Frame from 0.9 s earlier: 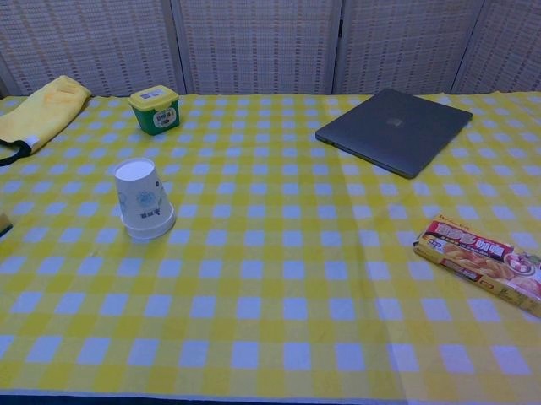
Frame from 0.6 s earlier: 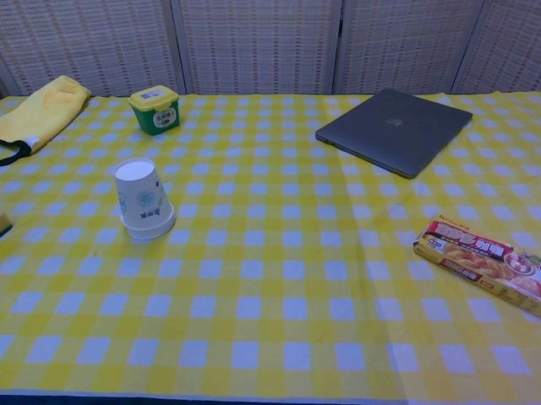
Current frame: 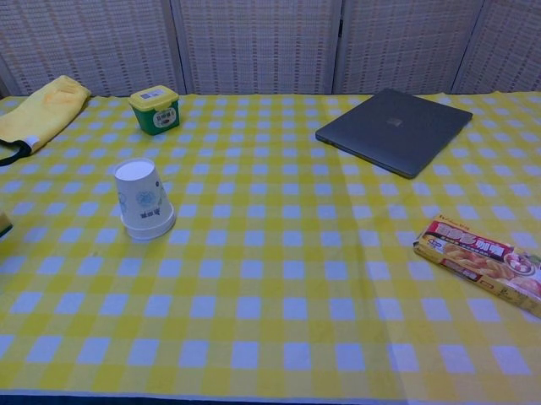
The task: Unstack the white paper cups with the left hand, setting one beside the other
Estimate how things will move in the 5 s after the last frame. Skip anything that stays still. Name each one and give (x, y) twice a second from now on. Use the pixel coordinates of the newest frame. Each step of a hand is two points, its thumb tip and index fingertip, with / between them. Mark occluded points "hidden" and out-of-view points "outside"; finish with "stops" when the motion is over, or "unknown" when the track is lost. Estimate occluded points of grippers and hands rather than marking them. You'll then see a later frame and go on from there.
white paper cup with blue flowers: (143, 195) (143, 195) (143, 195) (143, 195) (143, 195) (143, 195) (144, 194) (143, 188) (129, 157) (84, 135) (63, 162)
five-fingered robot hand: outside (0, 182)/(58, 128) (60, 179)/(118, 130) (101, 181)/(153, 141) (119, 185)/(163, 153) (119, 187)/(158, 160) (122, 183)/(156, 161) (122, 176)/(154, 156) (104, 144)/(139, 122) (56, 121)/(93, 98) (35, 151)/(69, 127)

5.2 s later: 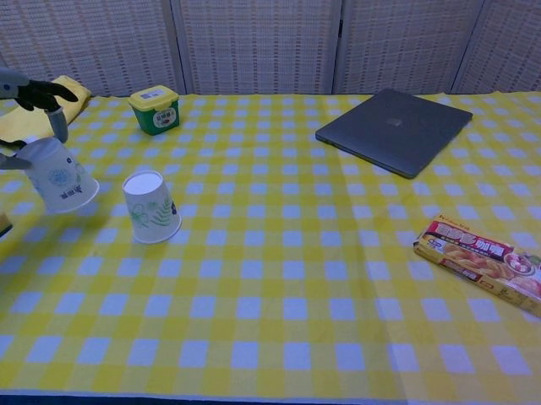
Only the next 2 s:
white paper cup with blue flowers: (58, 175) (65, 199) (68, 205) stops
five-fingered robot hand: (30, 165)/(63, 141) (41, 190)/(74, 162) (32, 186)/(75, 138) (3, 162)/(57, 91) outside

